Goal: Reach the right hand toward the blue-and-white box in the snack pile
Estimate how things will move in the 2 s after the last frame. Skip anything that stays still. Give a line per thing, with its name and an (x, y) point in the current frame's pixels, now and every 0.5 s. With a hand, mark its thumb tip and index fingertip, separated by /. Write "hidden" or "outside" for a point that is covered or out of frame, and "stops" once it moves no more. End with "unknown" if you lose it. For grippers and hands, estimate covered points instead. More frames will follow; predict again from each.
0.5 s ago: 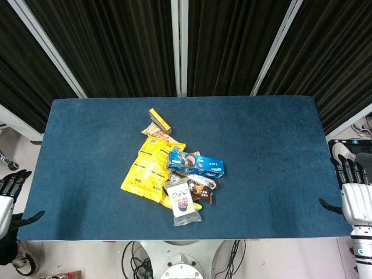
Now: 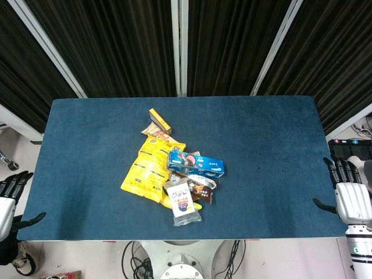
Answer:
right robot hand: (313, 199)/(324, 158) (277, 191)/(278, 148) (223, 176)/(220, 135) (204, 174)/(196, 140) (204, 174)/(195, 154)

